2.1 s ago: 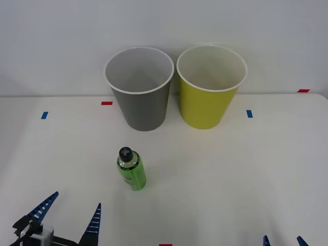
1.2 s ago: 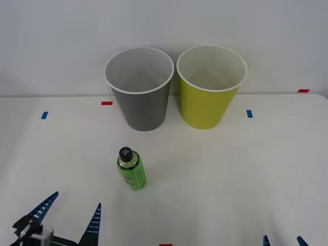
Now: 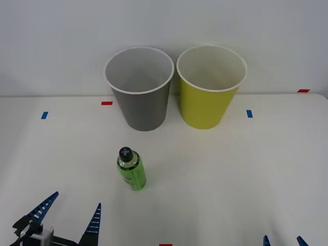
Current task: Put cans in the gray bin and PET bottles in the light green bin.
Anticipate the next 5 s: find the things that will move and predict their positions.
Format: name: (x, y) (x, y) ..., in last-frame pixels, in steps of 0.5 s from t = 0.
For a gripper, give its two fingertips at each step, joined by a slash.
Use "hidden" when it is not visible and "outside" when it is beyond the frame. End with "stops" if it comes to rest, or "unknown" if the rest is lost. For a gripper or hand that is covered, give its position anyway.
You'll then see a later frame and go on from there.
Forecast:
robot's left gripper: (98, 205)/(59, 195) (98, 205)/(59, 195) (98, 205)/(59, 195) (99, 207)/(60, 196) (103, 211)/(66, 195) (119, 213)/(88, 189) (130, 201)/(101, 178) (133, 188)/(105, 166) (141, 181)/(113, 160) (146, 176)/(118, 155) (151, 170)/(124, 150)

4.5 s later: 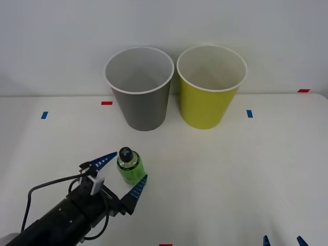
green plastic bottle with black cap: (132, 170) (132, 170) (131, 169) (124, 163) (117, 157) (111, 145) (111, 106) (111, 67) (154, 31) (203, 8) (218, 10)
robot's left gripper: (145, 176)/(118, 155) (151, 171)/(124, 150) (145, 163)/(134, 155) (143, 160)/(137, 156) (140, 157)/(135, 152) (123, 140)/(116, 135) (114, 119)/(107, 113) (128, 65)/(121, 59) (171, 22)/(163, 15) outside outside

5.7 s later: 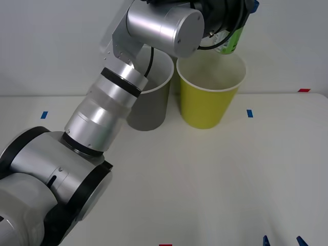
green plastic bottle with black cap: (235, 15) (231, 26) (204, 93) (201, 94) (198, 95) (199, 98) (201, 100) stops
robot's left gripper: (250, 0)/outside (251, 10)/(230, 1) (253, 11)/outside (203, 31)/(170, 11) (149, 54)/(113, 29) (105, 116)/(67, 95) (94, 131)/(56, 115) (95, 151)/(58, 141) (97, 180)/(59, 169) (83, 213)/(43, 203) (76, 224)/(35, 217)

